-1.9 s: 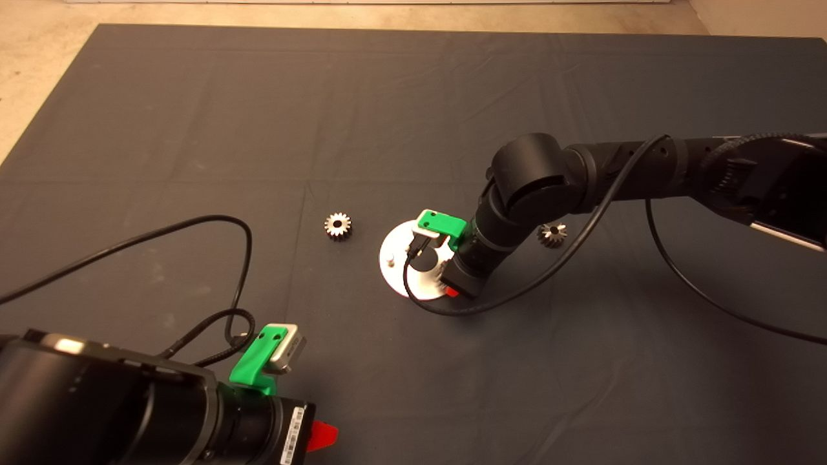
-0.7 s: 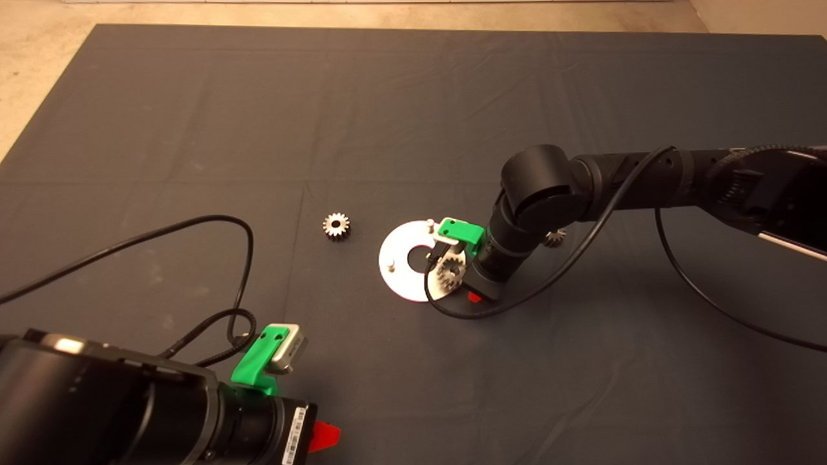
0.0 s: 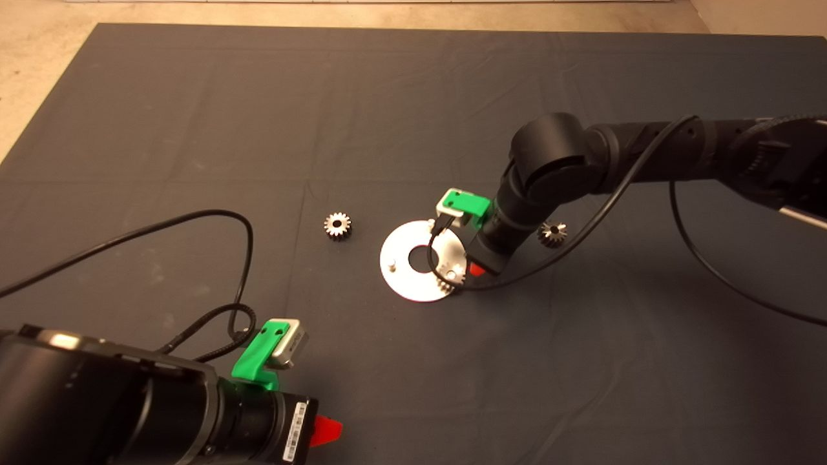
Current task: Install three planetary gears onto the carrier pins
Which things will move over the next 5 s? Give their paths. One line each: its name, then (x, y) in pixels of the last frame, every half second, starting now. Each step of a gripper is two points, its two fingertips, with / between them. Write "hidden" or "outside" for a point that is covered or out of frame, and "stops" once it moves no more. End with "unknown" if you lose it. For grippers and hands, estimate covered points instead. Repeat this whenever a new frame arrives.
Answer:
robot's right gripper: (475, 273)/(490, 250) (492, 247)/(509, 225) (558, 238)/(579, 220) (555, 241)/(576, 224) (553, 234)/(575, 220) (553, 237)/(574, 223) (553, 245)/(574, 231) (547, 236)/(568, 224) (547, 240)/(566, 230) stops

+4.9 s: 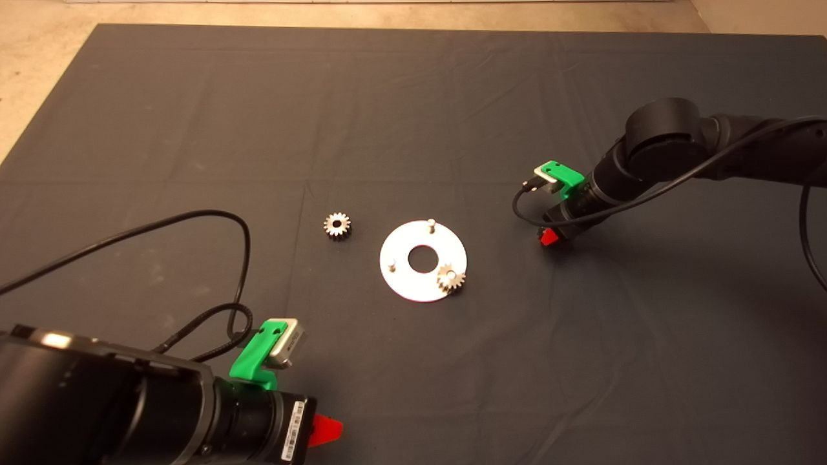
silver toothed gear: (552, 234) hidden hidden hidden hidden hidden (433, 221) (434, 223) hidden hidden hidden
robot's left gripper: (296, 426)/(332, 430) (296, 426)/(332, 430) (296, 425)/(332, 429) (299, 418)/(335, 423) (300, 409)/(336, 414) stops
robot's right gripper: (548, 240)/(563, 231) (540, 245)/(553, 235) (501, 243)/(513, 231) (445, 219)/(458, 207) (423, 211)/(436, 200) (423, 216)/(435, 203) (431, 223)/(442, 210) (434, 226)/(445, 213) (432, 234)/(443, 221) stops

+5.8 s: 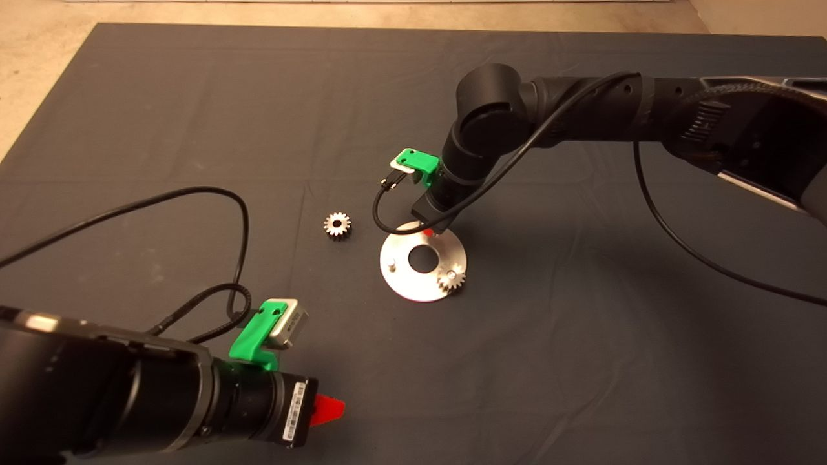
robot's left gripper: (299, 404)/(334, 409) (299, 404)/(335, 409) (299, 404)/(335, 409) (298, 404)/(334, 409) (298, 400)/(334, 404) (298, 399)/(334, 404) (298, 399)/(334, 404) (298, 399)/(334, 404) (297, 399)/(333, 404) (294, 392)/(329, 398) (271, 352)/(301, 376)
robot's right gripper: (429, 227)/(441, 215) (430, 229)/(441, 217) (430, 229)/(441, 216) (429, 229)/(440, 216) (429, 229)/(440, 215) (429, 230)/(440, 216) (428, 232)/(442, 216) (428, 232)/(441, 216) (425, 200)/(440, 185) (534, 166)/(551, 152) (723, 272)/(743, 256)

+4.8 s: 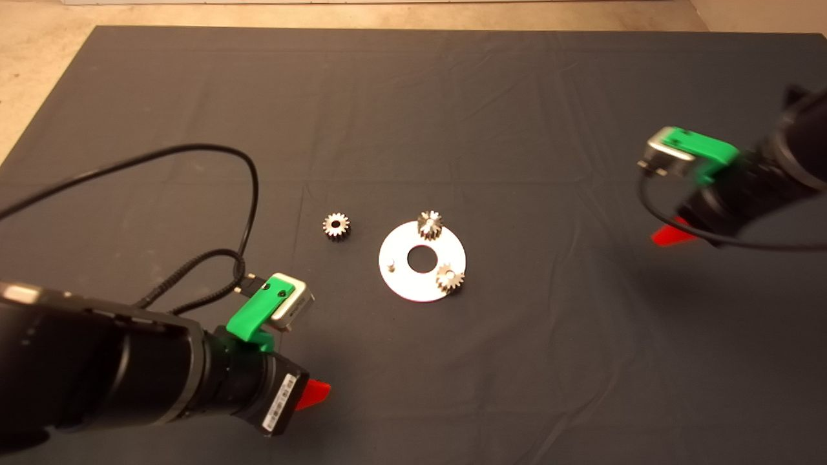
robot's left gripper: (288, 374)/(321, 391) (266, 299)/(291, 324) (302, 247)/(321, 270) (327, 245)/(345, 266) (320, 235)/(337, 256) (318, 228)/(334, 249) (330, 224)/(345, 244) (328, 219)/(344, 240) (335, 218)/(348, 235) (334, 219)/(345, 233) (333, 219)/(343, 231)
robot's right gripper: (656, 234)/(674, 218) (755, 320)/(774, 301) (785, 343)/(806, 325) (781, 341)/(802, 323) (781, 341)/(801, 323) (778, 341)/(798, 322) (778, 342)/(797, 323) (768, 338)/(787, 319) stops

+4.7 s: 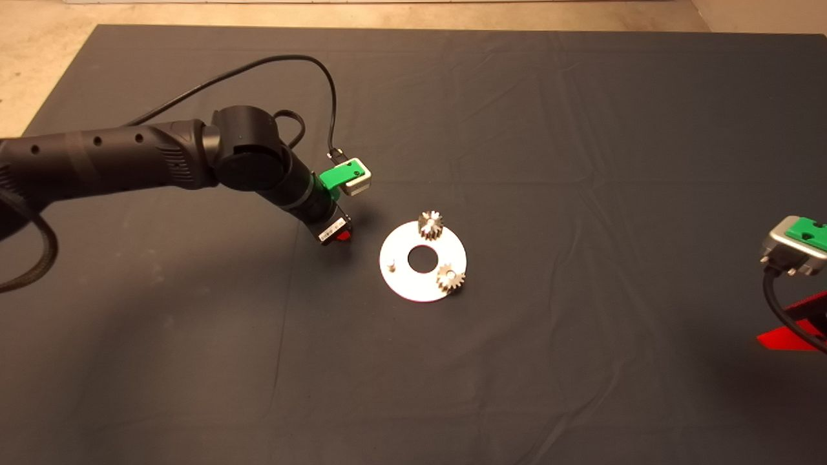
silver toothed gear: (340, 226) (338, 227) (336, 236) (337, 244) (355, 248) (376, 251) (382, 258) (390, 268) stops
robot's left gripper: (333, 219)/(344, 233) (332, 221)/(342, 232) (331, 231)/(338, 241) (332, 251)/(338, 261) (347, 233)/(353, 244) (370, 246)/(376, 257) (371, 248)/(377, 259) (386, 262)/(391, 272) stops

